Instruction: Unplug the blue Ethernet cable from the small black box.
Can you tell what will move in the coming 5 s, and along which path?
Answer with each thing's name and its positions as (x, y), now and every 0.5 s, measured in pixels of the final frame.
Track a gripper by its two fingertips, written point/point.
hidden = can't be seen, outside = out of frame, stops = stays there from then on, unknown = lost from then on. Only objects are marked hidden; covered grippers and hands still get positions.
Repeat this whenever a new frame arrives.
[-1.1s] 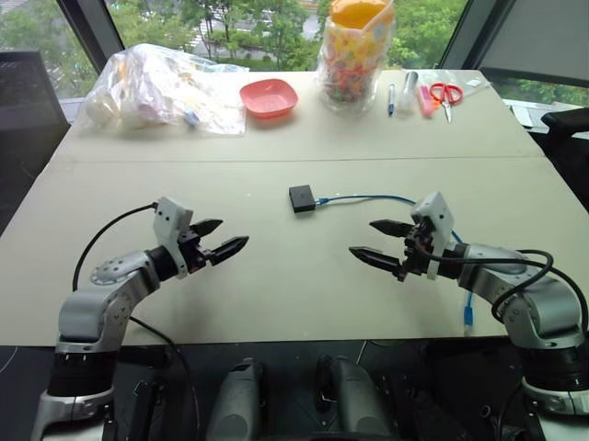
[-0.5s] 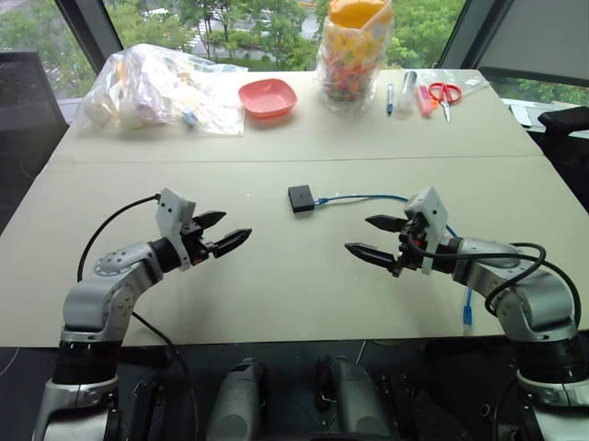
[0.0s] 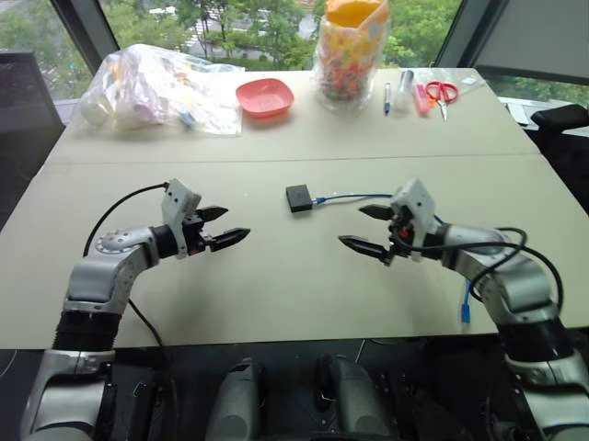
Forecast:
small black box: (302, 198) (299, 190) (295, 180) (291, 169) (292, 160) (283, 154) (286, 151) (295, 150) stops
blue Ethernet cable: (431, 213) (427, 210) (423, 206) (419, 202) (420, 198) (405, 208) (413, 198) (428, 186) (426, 186) (425, 188) (425, 191)
left gripper: (228, 209)/(250, 231) (241, 194)/(255, 212) (255, 176)/(265, 186) (270, 158)/(274, 160) (294, 158)/(294, 165) (284, 152)/(284, 159) (289, 148)/(288, 154) (301, 145)/(298, 152) stops
right gripper: (359, 209)/(338, 237) (337, 191)/(323, 214) (324, 183)/(318, 197) (312, 175)/(312, 181) (315, 167)/(314, 175) (333, 161)/(320, 195) (328, 159)/(317, 177) (317, 148)/(318, 160) (312, 147)/(314, 157) (311, 150)/(313, 158) (315, 153)/(317, 160)

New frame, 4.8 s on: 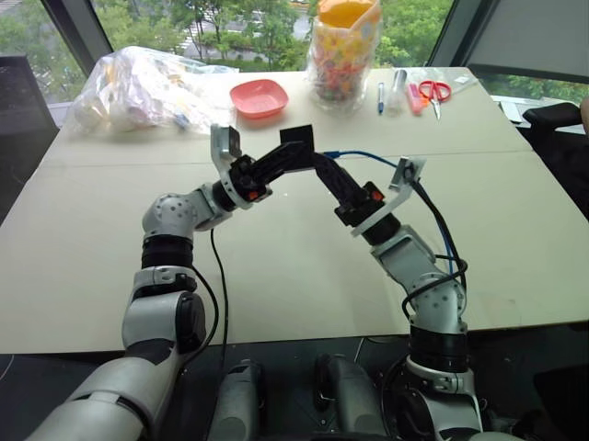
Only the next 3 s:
small black box: (297, 149) (298, 149) (295, 155) (297, 155) (307, 161) (321, 174) (316, 192)
blue Ethernet cable: (425, 191) (425, 192) (427, 192) (456, 209) (474, 219) stops
left gripper: (305, 144)/(301, 151) (305, 144)/(302, 151) (302, 151)/(299, 157) (300, 154)/(300, 160) (306, 160)/(310, 167) (320, 169)/(330, 179) (321, 181)/(343, 197)
right gripper: (313, 153)/(316, 160) (318, 152)/(318, 160) (316, 155)/(317, 163) (360, 154)/(361, 160) (379, 158)/(380, 164) (362, 201)/(351, 202) (394, 198)/(365, 196)

